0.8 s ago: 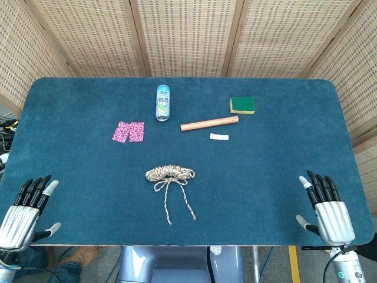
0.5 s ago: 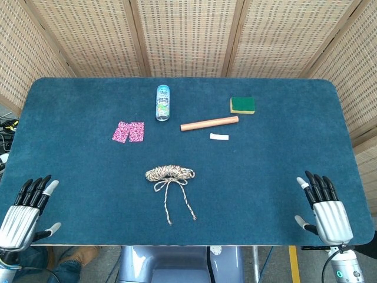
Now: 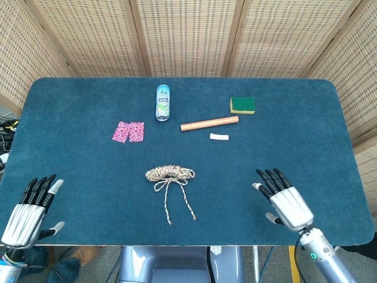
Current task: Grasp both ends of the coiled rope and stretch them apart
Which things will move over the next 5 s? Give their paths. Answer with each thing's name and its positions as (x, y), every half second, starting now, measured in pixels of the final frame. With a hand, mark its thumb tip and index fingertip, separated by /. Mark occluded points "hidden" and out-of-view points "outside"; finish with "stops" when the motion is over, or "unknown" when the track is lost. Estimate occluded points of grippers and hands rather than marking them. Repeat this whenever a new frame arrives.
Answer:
left robot hand: (64, 223)/(62, 180) (67, 221)/(67, 179) (68, 222)/(70, 180) (69, 223)/(71, 181) (70, 223)/(72, 181) (70, 223)/(72, 181) (71, 223)/(74, 182) (88, 221)/(101, 183) (140, 206)/(144, 194) (169, 204)/(170, 202) (175, 209)/(178, 207)
right robot hand: (266, 215)/(253, 185) (201, 208)/(197, 202) (186, 211)/(180, 208) (189, 211)/(184, 208) (189, 211)/(187, 209) (189, 210)/(188, 208) (192, 205)/(191, 204) (199, 196)/(197, 194) (200, 190)/(199, 188) (200, 188)/(199, 186) (199, 187)/(198, 186)

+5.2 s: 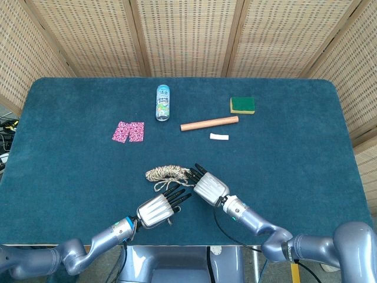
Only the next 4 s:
coiled beige rope: (172, 176) (172, 176) (172, 177) (172, 177) (170, 177) (165, 176) (158, 176) stops
left robot hand: (176, 211)/(180, 209) (176, 213)/(181, 211) (173, 213)/(177, 212) (173, 213)/(177, 212) (158, 202)/(161, 200) (122, 182)/(124, 179) (94, 172)/(96, 167) (92, 170)/(93, 166) (88, 178)/(89, 153)
right robot hand: (199, 187)/(197, 186) (199, 188)/(197, 186) (198, 188)/(197, 186) (198, 188)/(197, 186) (200, 187)/(199, 186) (211, 183)/(210, 181) (229, 176)/(228, 174) (238, 172)/(237, 169) (250, 174)/(240, 152)

